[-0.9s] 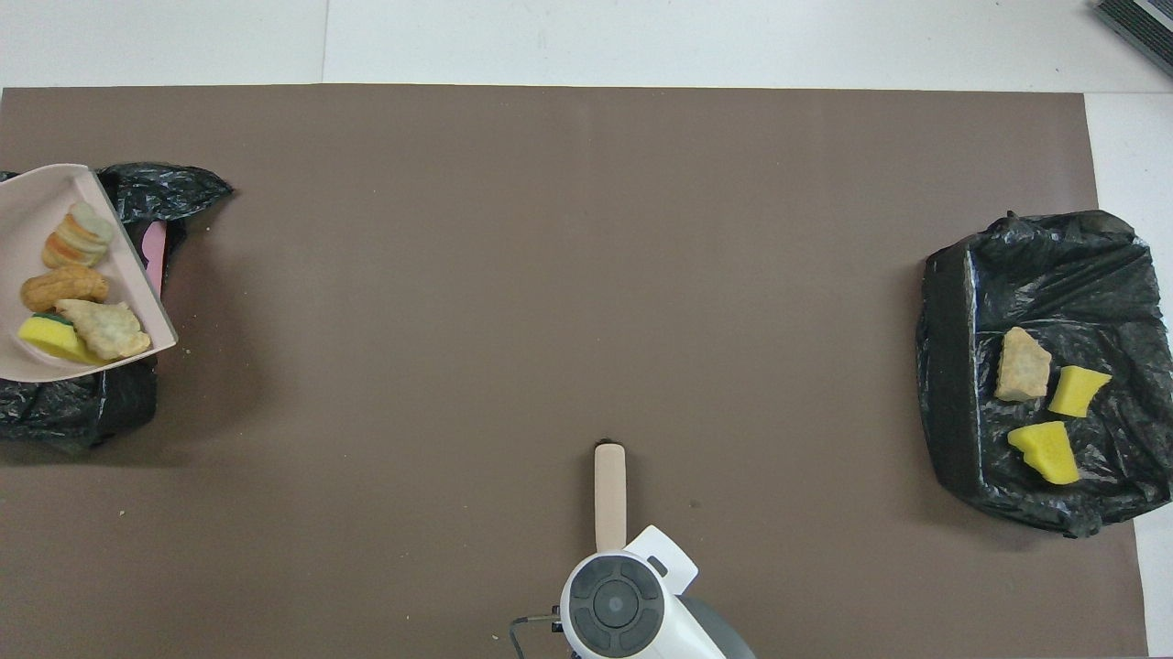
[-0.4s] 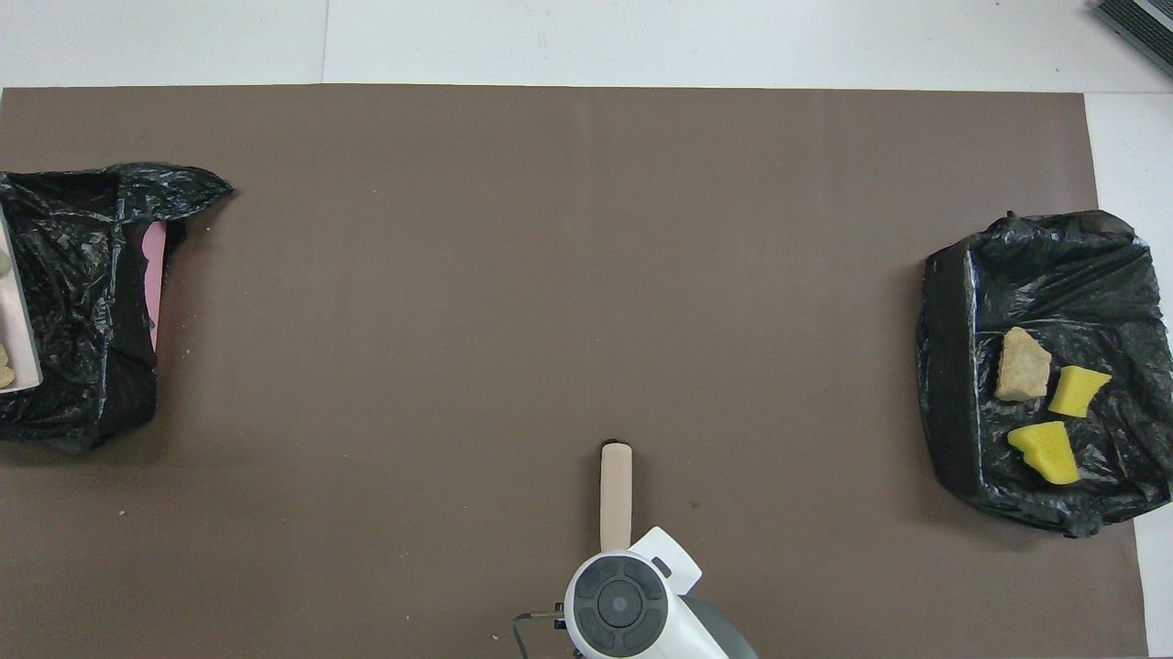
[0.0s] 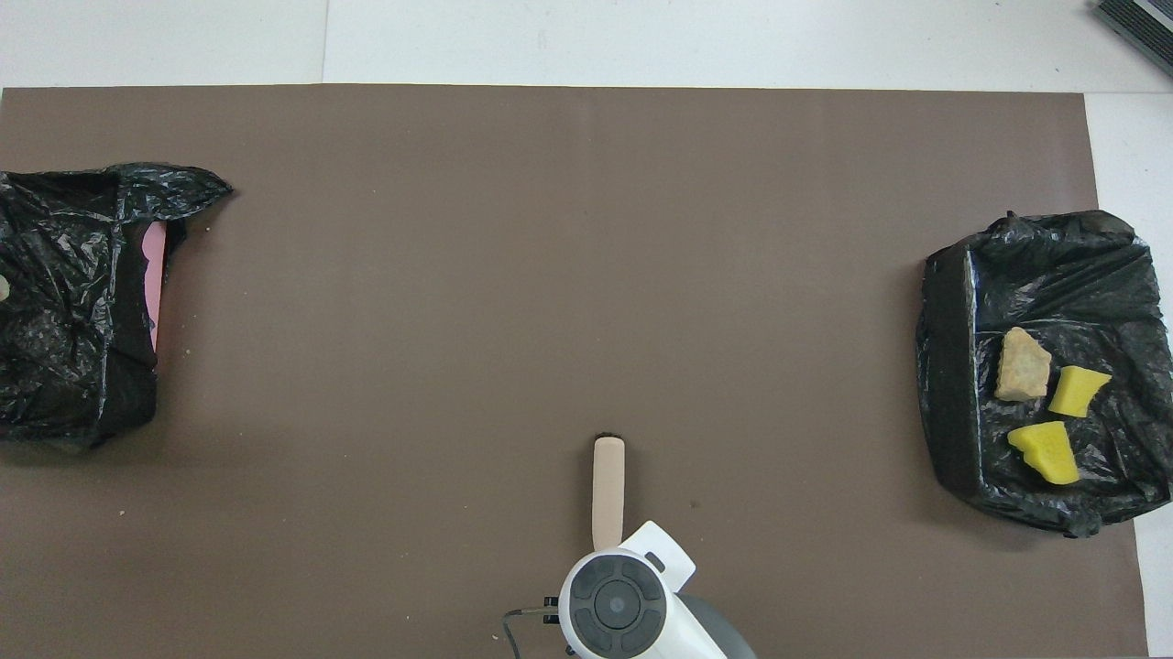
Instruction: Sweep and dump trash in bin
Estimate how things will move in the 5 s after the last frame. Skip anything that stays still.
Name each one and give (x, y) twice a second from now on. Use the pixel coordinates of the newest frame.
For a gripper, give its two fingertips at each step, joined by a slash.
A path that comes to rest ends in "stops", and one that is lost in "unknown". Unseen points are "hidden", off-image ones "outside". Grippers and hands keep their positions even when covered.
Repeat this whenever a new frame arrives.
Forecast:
pale pink dustpan: hidden hidden hidden (63, 275) (233, 260) (406, 254) (516, 252) (577, 239) (608, 243) (623, 253) (623, 253)
pale beige food chunk: (0, 287) (42, 298) (42, 298) hidden hidden hidden (42, 298) stops
robot's left gripper: outside outside outside outside (158, 339)/(137, 321) (392, 348)/(368, 340) (545, 335)/(520, 335) (605, 315)/(581, 317) (628, 317)/(605, 319) (646, 320)/(592, 320) (548, 286)/(470, 285)
robot's right gripper: (619, 609)/(593, 609) (661, 501)/(586, 494) (738, 406)/(657, 395) (923, 326)/(832, 320) (1115, 310)/(1013, 301) outside/(1089, 321) outside/(1104, 323) outside/(1107, 324) outside/(1098, 323) outside/(1094, 324) outside/(1080, 324)

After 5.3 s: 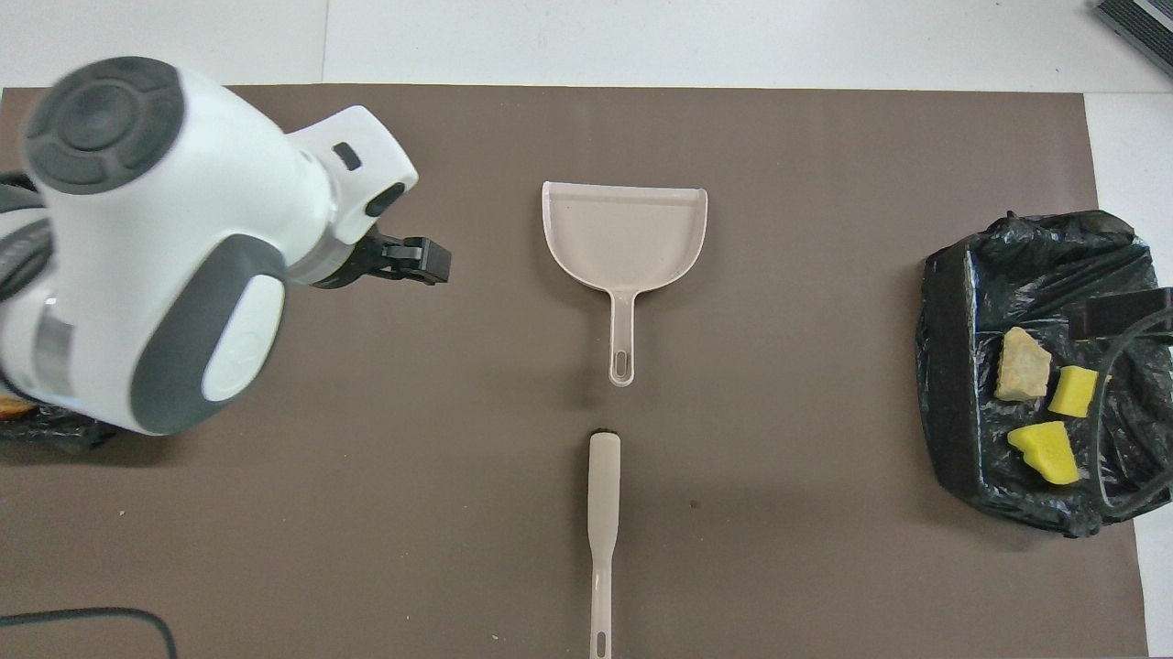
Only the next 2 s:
robot's left gripper: (422, 271)/(334, 263) (185, 294)/(83, 280) (42, 352)/outside stops

